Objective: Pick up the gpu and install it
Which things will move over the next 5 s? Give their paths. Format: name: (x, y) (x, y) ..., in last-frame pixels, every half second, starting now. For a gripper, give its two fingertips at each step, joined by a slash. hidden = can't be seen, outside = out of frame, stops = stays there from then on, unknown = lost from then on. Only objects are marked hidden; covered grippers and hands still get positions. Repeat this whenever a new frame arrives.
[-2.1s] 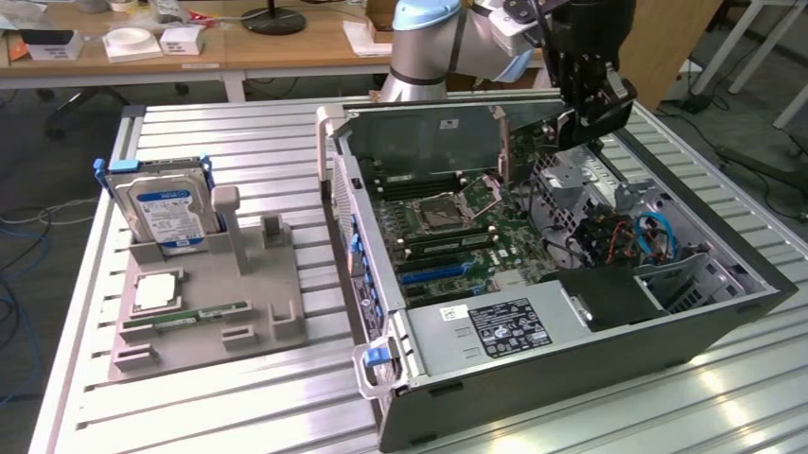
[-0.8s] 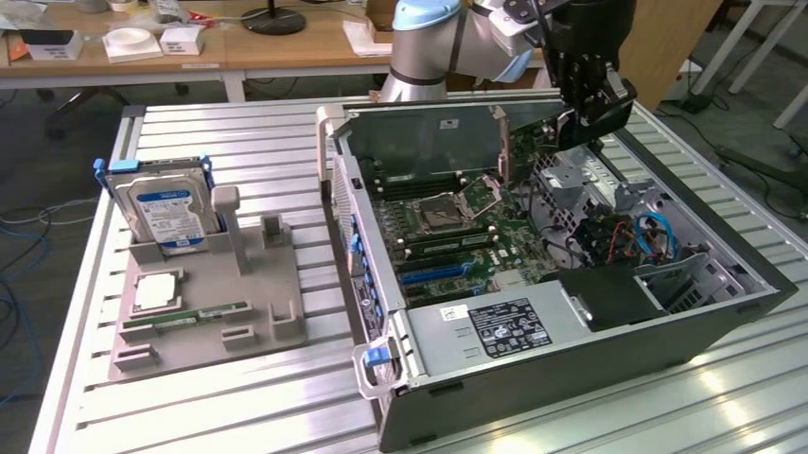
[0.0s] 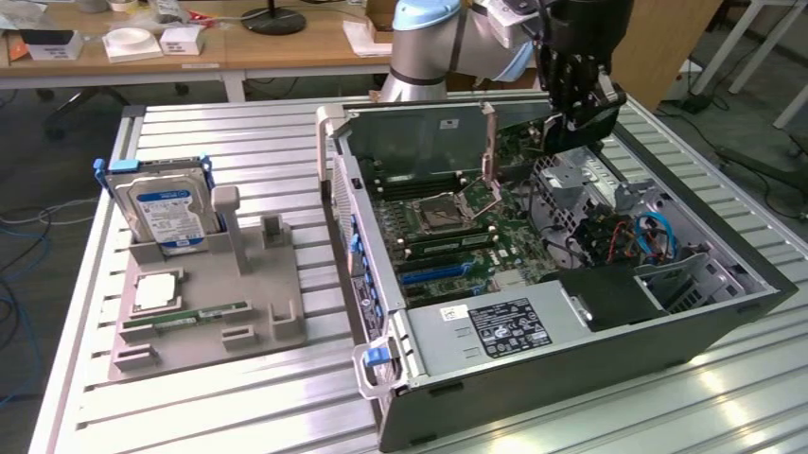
graphics card with metal bracket: (549, 136) (539, 136) (533, 137) (528, 140) (525, 145) (522, 149) (519, 152) (515, 155) (512, 159) (507, 164) (503, 168)
gripper: (560, 131)/(568, 140) (549, 135)/(556, 144) (539, 137)/(546, 147) (537, 139)/(544, 149) (537, 145)/(543, 154) (533, 149)/(539, 159) (528, 154)/(533, 163) (526, 157)/(531, 167) (525, 157)/(530, 167) (517, 160)/(522, 169) (513, 165)/(518, 174)

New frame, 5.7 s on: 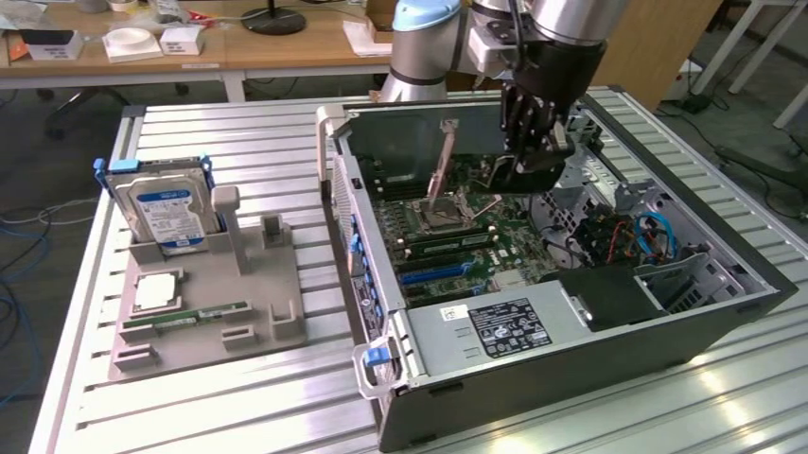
graphics card with metal bracket: (496, 175) (491, 182) (482, 188) (477, 193) (475, 197) (474, 200) (473, 202) (472, 205) (470, 207) (466, 210) (461, 215)
gripper: (508, 173)/(514, 182) (504, 179)/(509, 188) (494, 185)/(499, 195) (487, 188)/(493, 198) (486, 193)/(491, 203) (485, 196)/(490, 206) (485, 200)/(490, 209) (485, 202)/(491, 212) (486, 204)/(491, 214) (481, 207)/(486, 217) (472, 212)/(477, 222)

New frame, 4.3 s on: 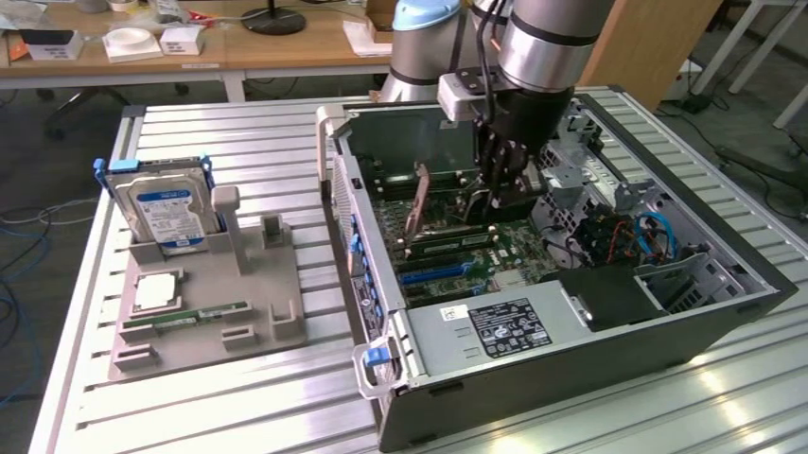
graphics card with metal bracket: (468, 208) (463, 213) (459, 217) (458, 220) (455, 223) (454, 227) (453, 232) (452, 236) (450, 239) (448, 242) (446, 245)
gripper: (485, 205)/(490, 215) (474, 210)/(480, 220) (469, 214)/(474, 225) (467, 217)/(473, 227) (465, 219)/(471, 229) (463, 224)/(469, 234) (464, 228)/(470, 238) (464, 230)/(469, 240) (460, 234)/(465, 245) stops

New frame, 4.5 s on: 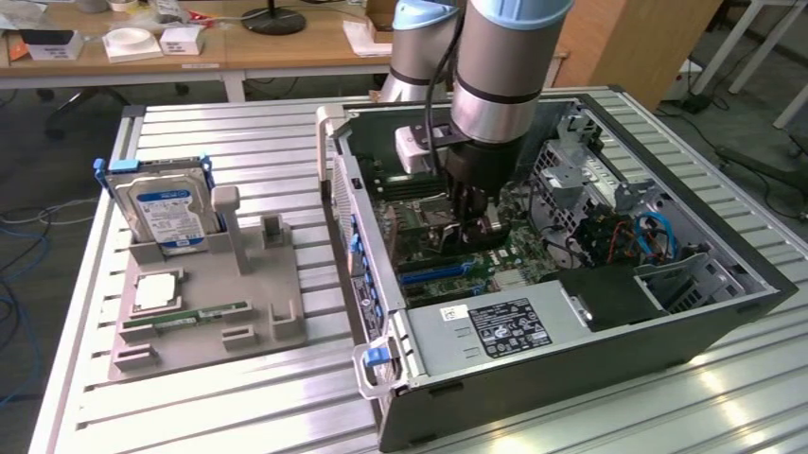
graphics card with metal bracket: (448, 242) (446, 245) (444, 248) (442, 250) (442, 252) (441, 254) (440, 256) (439, 258) stops
gripper: (459, 237)/(464, 248) (456, 239)/(461, 249) (454, 241)/(458, 252) (452, 244)/(457, 254) (452, 246)/(457, 257) (449, 248)/(454, 259) (449, 251)/(453, 261) (447, 253)/(452, 263) (445, 254)/(449, 265) stops

